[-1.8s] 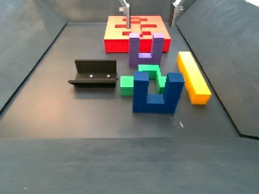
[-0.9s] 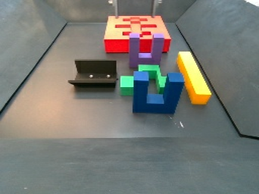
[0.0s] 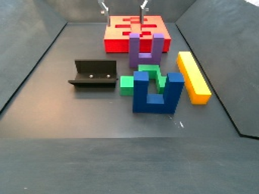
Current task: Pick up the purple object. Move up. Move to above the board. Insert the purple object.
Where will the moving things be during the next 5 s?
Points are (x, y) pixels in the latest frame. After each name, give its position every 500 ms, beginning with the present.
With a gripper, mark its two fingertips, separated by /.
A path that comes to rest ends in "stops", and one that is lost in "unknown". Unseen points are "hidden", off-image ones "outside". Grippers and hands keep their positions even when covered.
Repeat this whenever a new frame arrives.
purple U-shaped block: (146, 51) (146, 51) (146, 51) (146, 51) (145, 51) (145, 50) (145, 50) (145, 49) (144, 48) (144, 37) (147, 8)
gripper: (109, 24)/(139, 23) (112, 26)/(140, 25) (116, 32)/(145, 30) (118, 40)/(146, 38) (119, 48)/(146, 47) (119, 49)/(145, 48) (125, 48)/(137, 47) (126, 49)/(138, 48) (125, 47)/(136, 46) (123, 36)/(136, 36) outside

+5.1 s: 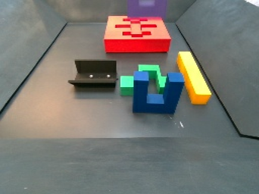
purple U-shaped block: (147, 2) hidden hidden hidden hidden hidden hidden (132, 0) (133, 2) (135, 5) (137, 7)
gripper: outside outside outside outside outside outside outside outside outside (121, 2)/(130, 2) (123, 3)/(133, 3)

